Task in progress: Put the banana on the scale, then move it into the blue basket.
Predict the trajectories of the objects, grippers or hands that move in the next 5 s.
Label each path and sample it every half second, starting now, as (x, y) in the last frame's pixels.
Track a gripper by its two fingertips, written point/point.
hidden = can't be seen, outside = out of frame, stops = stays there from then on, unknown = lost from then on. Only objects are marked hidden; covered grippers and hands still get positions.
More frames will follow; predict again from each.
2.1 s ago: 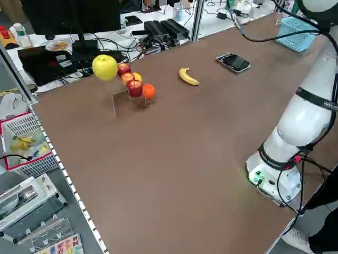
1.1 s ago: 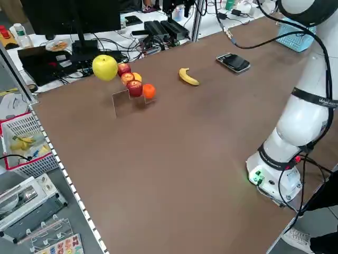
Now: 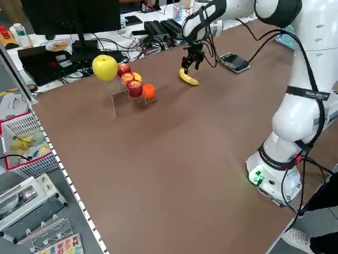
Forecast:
yellow banana: (189, 78) (189, 78) (189, 78) (195, 65) (207, 52) (222, 54) (234, 56) (236, 57) (238, 59) stops
black robot gripper: (186, 73)/(197, 69) (185, 77)/(194, 72) (185, 81)/(191, 76) (191, 68)/(196, 63) (205, 55)/(209, 50) (221, 58)/(224, 52) (234, 58)/(237, 52) (233, 50)/(236, 44) (232, 43)/(236, 36) (226, 34)/(231, 27) (202, 20)/(211, 14)

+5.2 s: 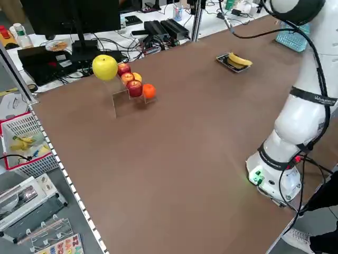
yellow banana: (240, 60) (240, 60) (240, 60) (240, 60) (243, 52) (251, 33) (269, 16) (295, 8) (297, 20) (299, 32) (294, 39)
black robot gripper: (192, 14)/(203, 9) (214, 35)/(221, 29) (235, 55)/(239, 48) (235, 62)/(240, 54) (239, 58)/(243, 50) (247, 36)/(251, 30) (265, 19)/(269, 13) (292, 9)/(295, 4) outside outside outside

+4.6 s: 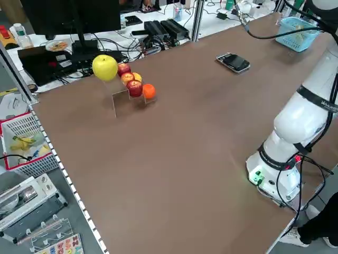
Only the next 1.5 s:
yellow banana: (299, 34) (293, 40) (291, 40) (290, 40)

